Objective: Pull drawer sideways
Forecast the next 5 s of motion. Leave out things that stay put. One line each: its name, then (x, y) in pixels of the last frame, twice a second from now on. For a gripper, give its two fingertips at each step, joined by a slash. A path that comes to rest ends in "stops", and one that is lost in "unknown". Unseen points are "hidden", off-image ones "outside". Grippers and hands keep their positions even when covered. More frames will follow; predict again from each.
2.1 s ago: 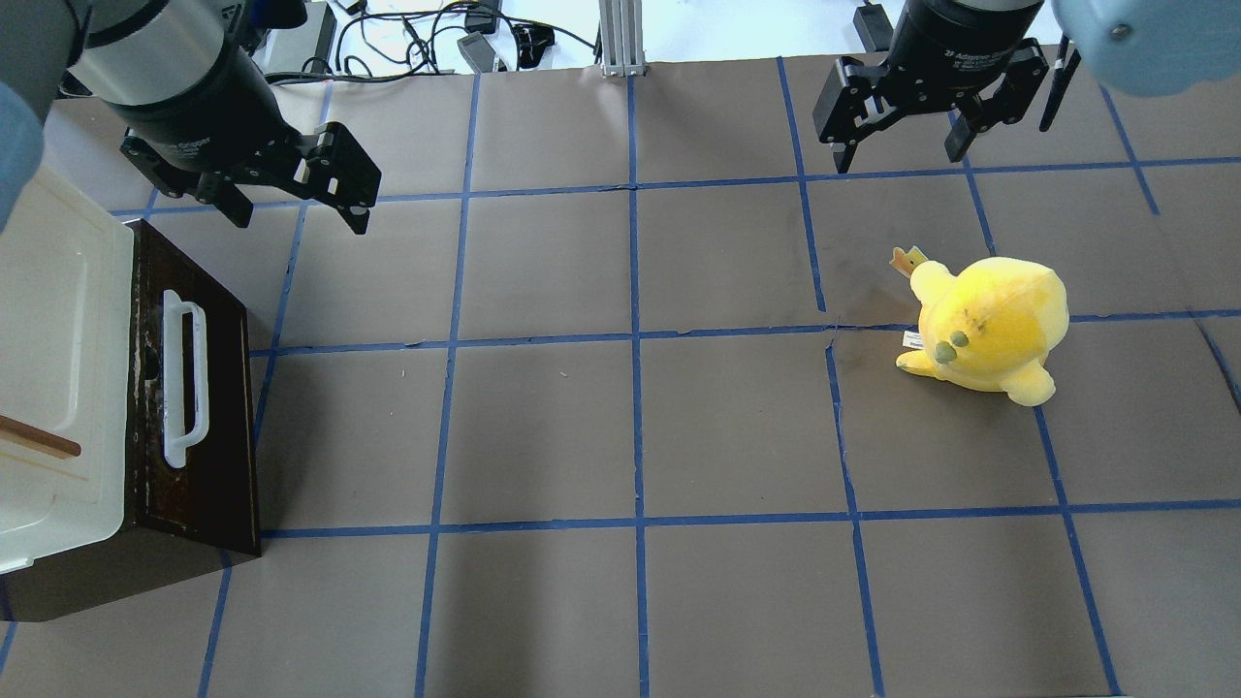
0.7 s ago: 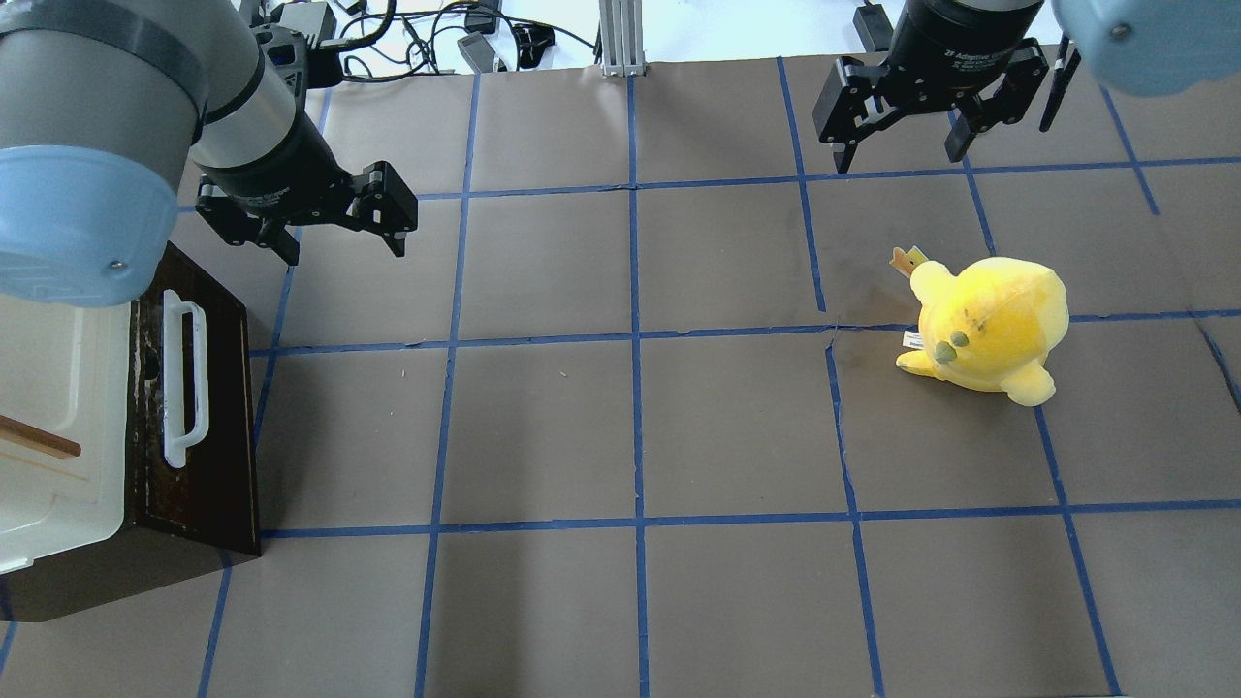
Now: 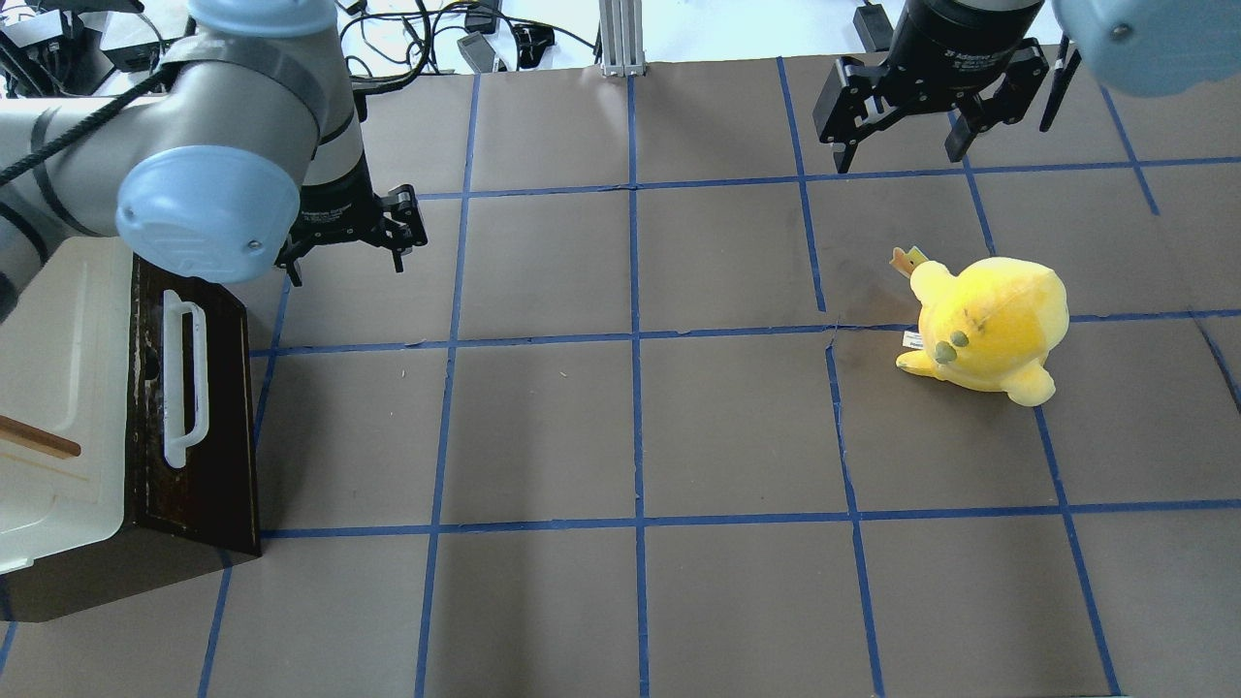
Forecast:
robot's left gripper: (299, 288)/(389, 276) (258, 314)/(344, 316) (227, 322)/(306, 336) (205, 332)/(281, 358) (187, 340)/(261, 374) (167, 340)/(239, 380) (163, 338)/(226, 376) (167, 334)/(225, 372) (165, 343)/(222, 384) (165, 355)/(217, 393) (168, 363)/(210, 394)

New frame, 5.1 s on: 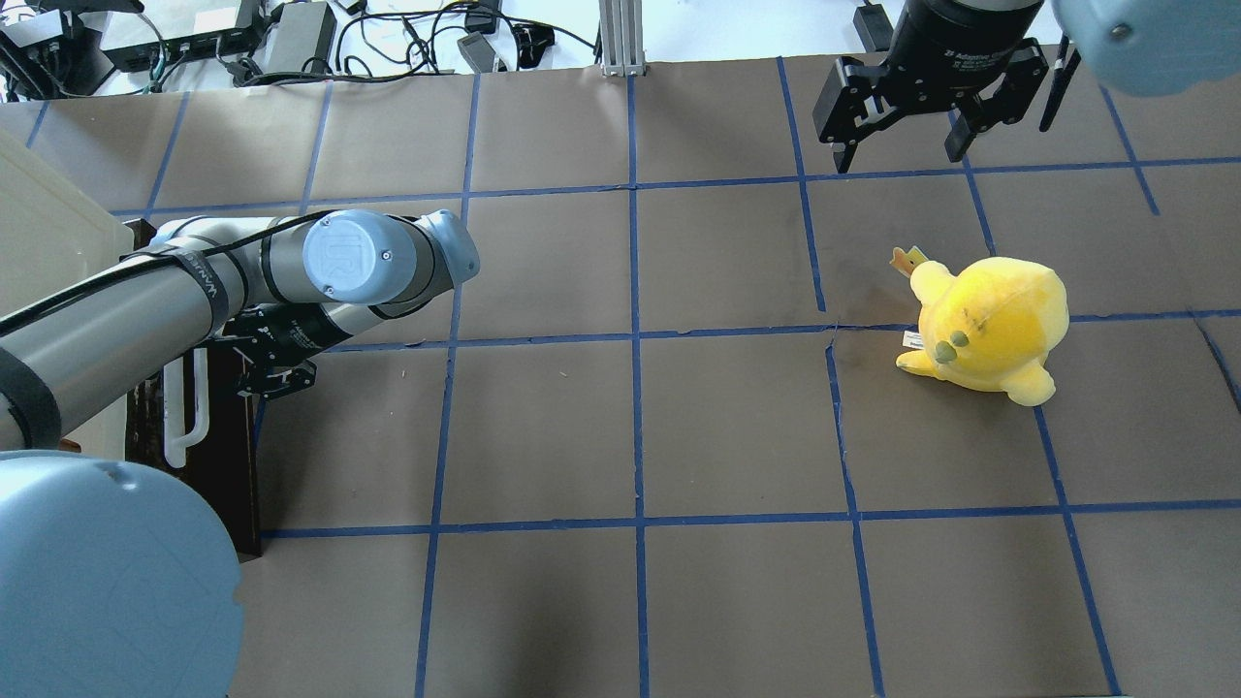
dark wooden drawer with white handle: (159, 382) (159, 382) (160, 382) (163, 382) (166, 381) (169, 380) (173, 379) (179, 378) (182, 378) (189, 376) (196, 374)
robot's left gripper: (169, 364)/(208, 393) (177, 370)/(198, 385) (180, 370)/(199, 385) (181, 370)/(199, 383) (185, 372)/(202, 385) (192, 372)/(210, 385) (205, 369)/(223, 381) (213, 365)/(231, 377) (219, 363)/(237, 375) (231, 357)/(249, 368) (245, 358)/(262, 369)

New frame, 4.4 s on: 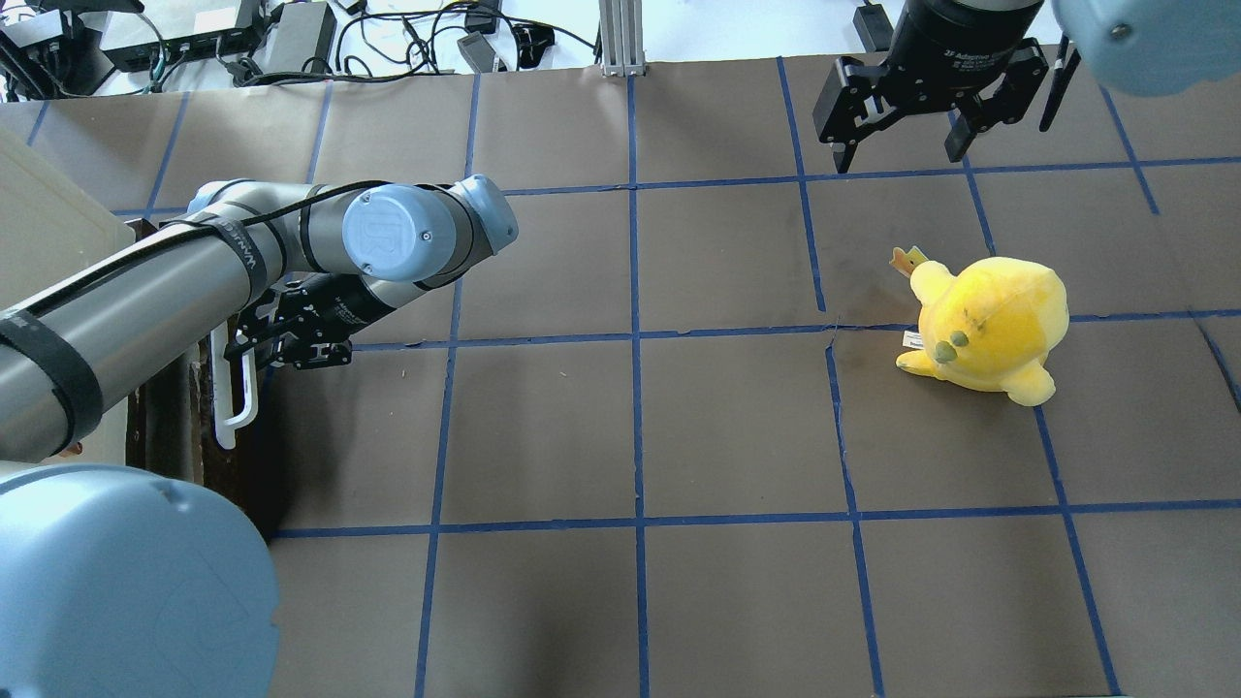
dark wooden drawer with white handle: (188, 376) (194, 375) (201, 373) (207, 372) (214, 370) stops
robot's left gripper: (230, 357)/(247, 368) (242, 358)/(259, 369) (259, 353)/(276, 364) (268, 351)/(284, 361) (283, 344)/(299, 354) (288, 341)/(304, 351) (284, 334)/(309, 350) (276, 317)/(328, 350) (339, 279)/(399, 313) (329, 254)/(390, 287) (282, 245)/(380, 270)

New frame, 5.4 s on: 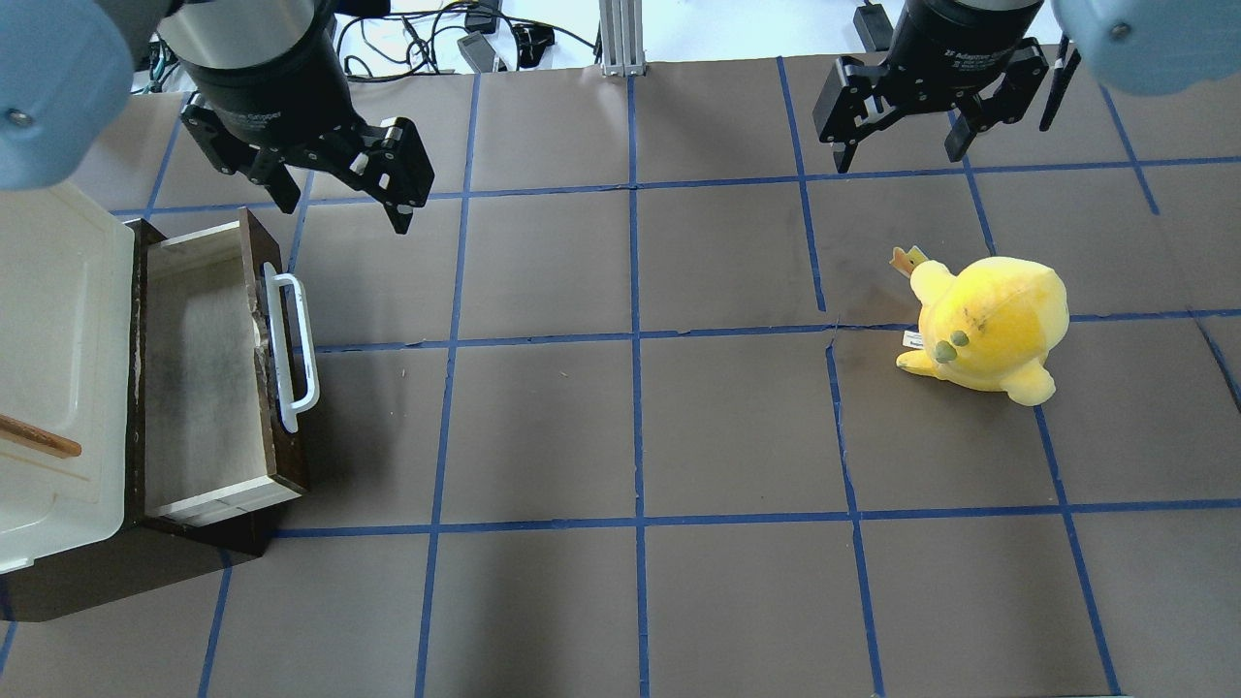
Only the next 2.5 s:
robot's left gripper: (299, 209)/(402, 226) (313, 208)/(415, 221) (311, 207)/(412, 220) (257, 198)/(361, 199) (245, 201)/(351, 190) (243, 203)/(352, 191)

